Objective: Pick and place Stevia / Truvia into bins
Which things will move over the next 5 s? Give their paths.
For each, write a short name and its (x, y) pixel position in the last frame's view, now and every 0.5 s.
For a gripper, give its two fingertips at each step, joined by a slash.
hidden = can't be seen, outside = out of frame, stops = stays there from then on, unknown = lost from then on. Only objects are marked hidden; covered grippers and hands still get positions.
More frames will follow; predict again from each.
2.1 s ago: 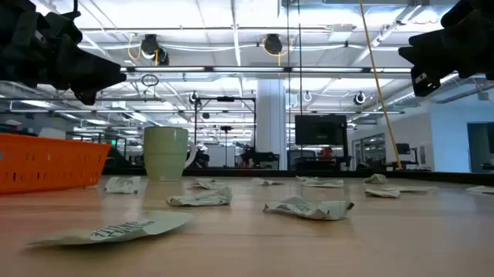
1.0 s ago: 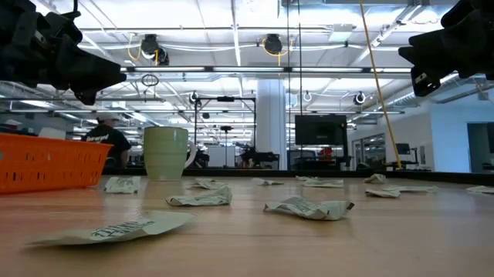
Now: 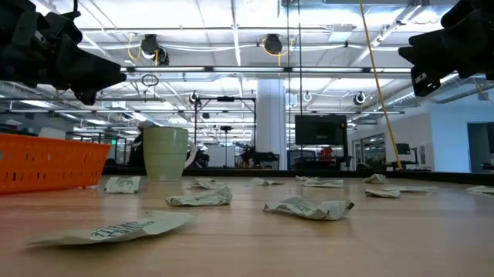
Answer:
robot's left gripper: (125, 75)/(119, 66) (125, 75)/(119, 66) (125, 75)/(119, 66) (125, 75)/(119, 66) (129, 78)/(126, 73) (129, 67)/(126, 60) (133, 40)/(131, 32) (186, 24)/(186, 16) (205, 31)/(206, 22) (209, 26)/(211, 18) (204, 22)/(209, 16)
robot's right gripper: (410, 46)/(401, 54) (410, 46)/(401, 54) (410, 46)/(401, 54) (410, 46)/(401, 54) (410, 46)/(401, 54) (410, 46)/(401, 54) (410, 46)/(401, 54) (427, 54)/(415, 58) (425, 43)/(413, 47) (417, 6)/(407, 13) (375, 77)/(376, 78)

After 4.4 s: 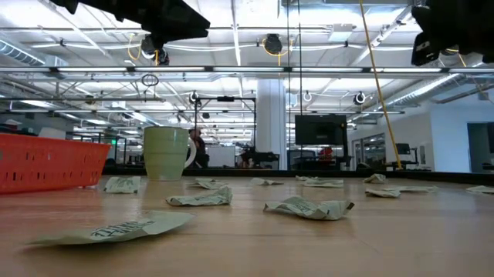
crumpled sweetener packet: (375, 178) (375, 178) (375, 178) (375, 178) (375, 178) (370, 178) (369, 178) (367, 179) (353, 163) (313, 115) (297, 91)
robot's left gripper: (208, 30)/(209, 23) (205, 24)/(209, 18) (200, 27)/(206, 21) (201, 28)/(207, 24) (202, 30)/(208, 25) (202, 27)/(208, 22) (202, 28)/(208, 22) (202, 26)/(208, 21) (203, 31)/(209, 27) (231, 60)/(235, 52) (259, 82)/(264, 72)
robot's right gripper: (424, 7)/(413, 15) (379, 76)/(379, 77) (365, 110)/(369, 109) (384, 157)/(393, 156) (386, 168)/(394, 167) (378, 176)/(387, 174) (361, 159)/(370, 159) (361, 174)/(371, 175) (356, 168)/(356, 168) (309, 109)/(309, 109) (295, 86)/(295, 86)

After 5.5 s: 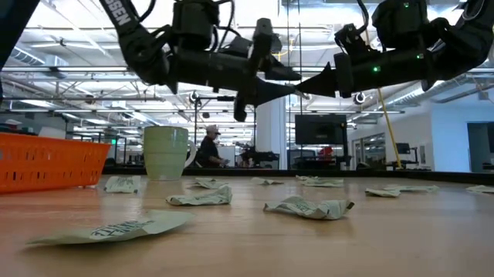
crumpled sweetener packet: (298, 92) (299, 93) (299, 95) (299, 96) (264, 91) (150, 100) (60, 129) hidden hidden hidden hidden
robot's left gripper: (292, 87)/(298, 76) (293, 102)/(300, 92) (291, 97)/(298, 89) (294, 94)/(295, 93) (282, 98)/(282, 98) (119, 105)/(119, 105) (41, 146)/(41, 146) (61, 147)/(62, 146) (151, 70)/(152, 68) (168, 63)/(169, 62) (166, 67)/(168, 67)
robot's right gripper: (295, 87)/(295, 87) (296, 88)/(296, 88) (296, 88)/(296, 88) (296, 88)/(296, 88) (296, 91)/(298, 92) (306, 105)/(308, 105) (305, 102)/(307, 103) (305, 100)/(307, 102) (291, 114)/(296, 114) (301, 164)/(307, 159) (305, 175)/(311, 172)

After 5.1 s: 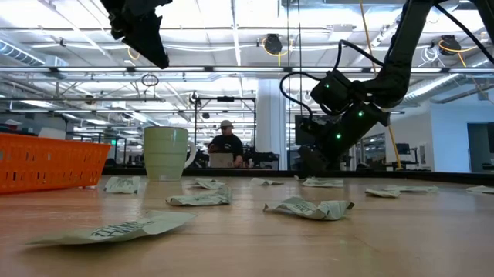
crumpled sweetener packet: (305, 178) (296, 178) (296, 178) (296, 178) (296, 178) (284, 166) (271, 153) (262, 110) (258, 88) stops
robot's left gripper: (166, 67)/(168, 67) (166, 69)/(168, 68) (166, 83)/(169, 83) (167, 87)/(169, 86) (167, 86)/(169, 86) (167, 86)/(169, 86) (171, 86)/(172, 86) (212, 85)/(212, 86) (250, 87)/(251, 91) (262, 90)/(263, 92) (259, 97)/(259, 97)
robot's right gripper: (305, 175)/(310, 173) (284, 164)/(284, 164) (287, 168)/(290, 166) (291, 170)/(297, 166) (293, 173)/(297, 170) (295, 178)/(297, 176) (272, 149)/(272, 149) (265, 99)/(265, 99) (262, 78)/(262, 78) (262, 75)/(262, 75) (262, 77)/(260, 81)

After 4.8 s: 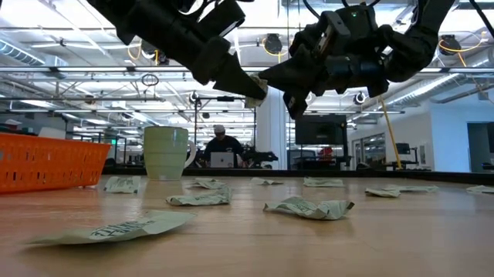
crumpled sweetener packet: (323, 183) (323, 183) (323, 183) (323, 183) (323, 183) (323, 183) (323, 183) (326, 182) (314, 164) (281, 119) (262, 92)
robot's left gripper: (262, 93)/(262, 93) (208, 87)/(208, 87) (68, 134)/(69, 134) (43, 160)/(46, 161) (67, 141)/(67, 139) (158, 70)/(161, 64) (178, 64)/(181, 59) (179, 65)/(182, 59) (179, 65)/(181, 60) (183, 72)/(189, 66) (238, 88)/(246, 83)
robot's right gripper: (261, 77)/(261, 78) (263, 76)/(259, 85) (266, 86)/(262, 94) (266, 88)/(262, 96) (266, 88)/(262, 96) (267, 96)/(263, 103) (287, 152)/(287, 153) (312, 176)/(312, 177) (314, 178)/(314, 178) (256, 92)/(256, 92) (254, 74)/(254, 74)

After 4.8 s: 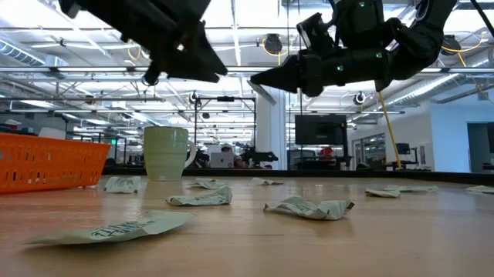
crumpled sweetener packet: (262, 92) (262, 91) (262, 91) (262, 92) (242, 93) (168, 79) hidden hidden hidden hidden hidden
robot's left gripper: (220, 78)/(228, 72) (252, 95)/(259, 89) (254, 93)/(261, 87) (260, 88)/(265, 84) (255, 92)/(255, 91) (139, 87)/(139, 87) (42, 137)/(43, 137) (50, 142)/(51, 143) (75, 128)/(77, 127) (139, 99)/(142, 98) (146, 97)/(149, 95)
robot's right gripper: (254, 79)/(254, 79) (254, 74)/(254, 74) (254, 74)/(254, 74) (254, 74)/(254, 74) (254, 80)/(256, 80) (257, 97)/(259, 96) (259, 102)/(260, 101) (259, 101)/(259, 100) (259, 101)/(260, 101) (273, 153)/(275, 152) (275, 177)/(278, 174)

